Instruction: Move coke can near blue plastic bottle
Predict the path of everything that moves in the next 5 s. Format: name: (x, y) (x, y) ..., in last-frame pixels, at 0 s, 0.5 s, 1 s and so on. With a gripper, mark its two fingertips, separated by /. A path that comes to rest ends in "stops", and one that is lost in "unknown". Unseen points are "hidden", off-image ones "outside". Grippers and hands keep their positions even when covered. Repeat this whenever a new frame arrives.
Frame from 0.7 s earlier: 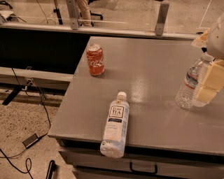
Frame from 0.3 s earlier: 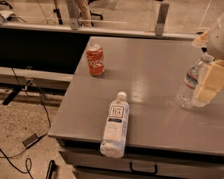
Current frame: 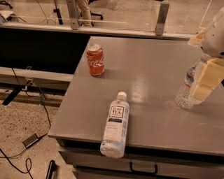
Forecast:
red coke can: (96, 60) (96, 60) (96, 60) (96, 60) (96, 60) (96, 60) (96, 60) (96, 59) (96, 58) (101, 63) (105, 72)
robot gripper with yellow fingers: (193, 101)/(189, 43) (171, 83)/(171, 32) (143, 71)/(147, 27) (115, 67)/(124, 29) (99, 71)/(107, 39) (92, 72)/(99, 43) (90, 70)/(96, 47) (90, 66)/(95, 49) (90, 63)/(94, 52) (96, 68)/(99, 56) (101, 79)/(104, 63)

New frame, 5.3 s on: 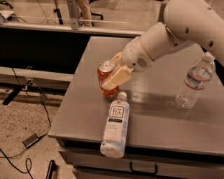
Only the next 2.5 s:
red coke can: (108, 79) (103, 89) (101, 93) (101, 95) stops
robot gripper with yellow fingers: (104, 86)/(107, 67) (100, 98)/(102, 75) (100, 106)/(98, 77) (100, 113)/(96, 77) (111, 116)/(104, 65) (123, 111)/(118, 62)

